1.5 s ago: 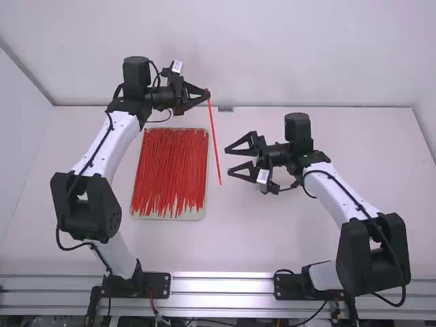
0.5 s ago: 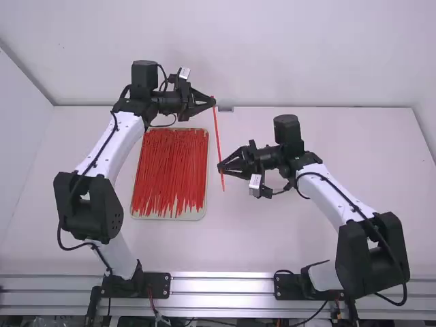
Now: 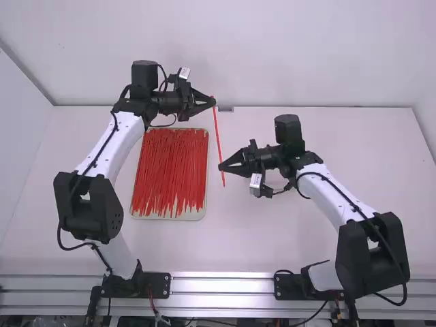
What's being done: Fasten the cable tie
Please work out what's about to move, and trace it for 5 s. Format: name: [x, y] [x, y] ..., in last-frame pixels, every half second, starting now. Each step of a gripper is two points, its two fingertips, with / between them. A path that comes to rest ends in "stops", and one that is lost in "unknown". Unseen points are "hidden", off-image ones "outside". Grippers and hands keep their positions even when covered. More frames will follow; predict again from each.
red cable tie: [218, 142] [219, 141] [219, 139] [220, 138] [219, 138] [218, 134] [220, 130] [221, 127] [221, 125] [225, 124] [228, 124]
robot's left gripper: [215, 102]/[215, 102] [215, 102]/[215, 102] [216, 102]/[216, 102] [219, 115]/[219, 115] [220, 113]/[220, 113] [221, 114]/[221, 114] [221, 115]/[221, 115] [221, 111]/[221, 111] [221, 105]/[221, 105] [229, 107]/[229, 107] [229, 108]/[229, 108]
robot's right gripper: [220, 168]/[220, 168] [221, 167]/[221, 167] [222, 165]/[222, 165] [223, 163]/[223, 163] [220, 166]/[220, 166] [216, 159]/[216, 159] [219, 146]/[219, 146] [222, 135]/[222, 135] [220, 138]/[220, 138] [222, 135]/[222, 135] [225, 132]/[225, 132]

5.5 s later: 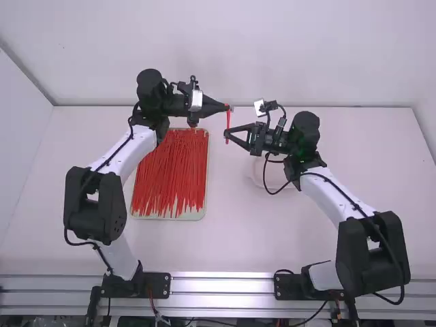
red cable tie: [228, 124] [229, 125] [229, 125] [230, 126] [230, 127] [230, 128] [230, 128] [230, 129] [230, 131] [230, 133] [232, 135]
robot's left gripper: [229, 108]/[229, 108] [232, 110]/[232, 110] [232, 110]/[232, 110] [233, 110]/[233, 110] [233, 110]/[233, 110] [233, 113]/[233, 113] [233, 113]/[233, 113] [234, 113]/[234, 113] [233, 120]/[233, 120] [233, 126]/[233, 126] [234, 129]/[234, 129]

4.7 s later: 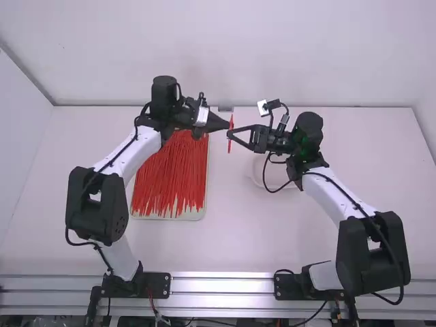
red cable tie: [230, 134] [233, 135] [236, 135] [234, 135] [236, 140] [239, 142] stops
robot's left gripper: [234, 127]/[234, 127] [236, 130]/[236, 130] [239, 130]/[239, 130] [237, 131]/[237, 131] [241, 137]/[241, 137] [248, 141]/[248, 141] [245, 138]/[245, 138] [244, 139]/[244, 139] [243, 139]/[243, 139] [243, 140]/[243, 140] [242, 145]/[242, 145]
robot's right gripper: [228, 133]/[228, 133] [232, 131]/[232, 131] [237, 130]/[237, 130] [243, 127]/[244, 127] [243, 127]/[244, 127] [241, 128]/[241, 128] [240, 129]/[241, 129] [240, 130]/[240, 130] [241, 130]/[241, 130] [239, 129]/[239, 129] [239, 125]/[239, 125]

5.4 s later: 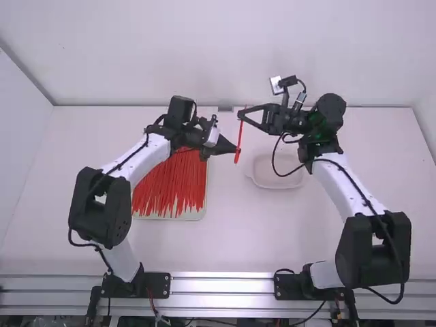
red cable tie: [240, 136] [241, 131] [240, 119] [239, 101] [240, 100] [242, 100] [244, 101] [247, 103] [255, 113] [264, 124] [270, 135]
robot's left gripper: [240, 152]/[240, 152] [239, 154]/[239, 154] [237, 136]/[237, 136] [236, 127]/[236, 127] [239, 130]/[239, 130] [239, 130]/[239, 130] [239, 130]/[239, 130] [239, 112]/[238, 139] [214, 117]/[219, 132] [204, 130]/[213, 140] [195, 137]/[206, 146]
robot's right gripper: [239, 113]/[239, 113] [241, 107]/[240, 107] [241, 113]/[241, 112] [239, 126]/[242, 121] [235, 124]/[239, 119] [234, 123]/[236, 119] [235, 120]/[235, 120] [241, 124]/[241, 124] [252, 133]/[252, 133] [260, 140]/[260, 140] [267, 151]/[267, 151]

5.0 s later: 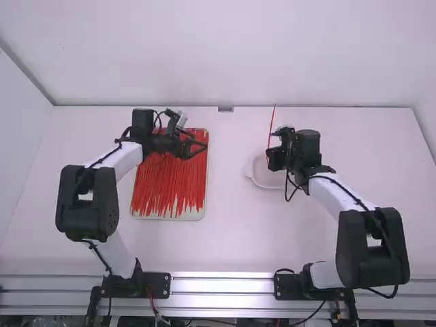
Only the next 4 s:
red cable tie: [270, 135] [270, 146] [276, 156] [281, 166] stops
robot's left gripper: [195, 137]/[206, 146] [193, 141]/[203, 149] [192, 142]/[203, 149] [186, 145]/[200, 149] [182, 143]/[197, 149] [171, 146]/[185, 151] [157, 173]/[164, 175] [148, 195]/[148, 195] [146, 195]/[146, 195]
robot's right gripper: [267, 151]/[267, 151] [267, 161]/[267, 161] [257, 162]/[280, 162] [252, 164]/[277, 162] [263, 158]/[288, 157] [297, 176]/[315, 176] [299, 203]/[306, 203] [305, 196]/[305, 196] [310, 189]/[310, 189]

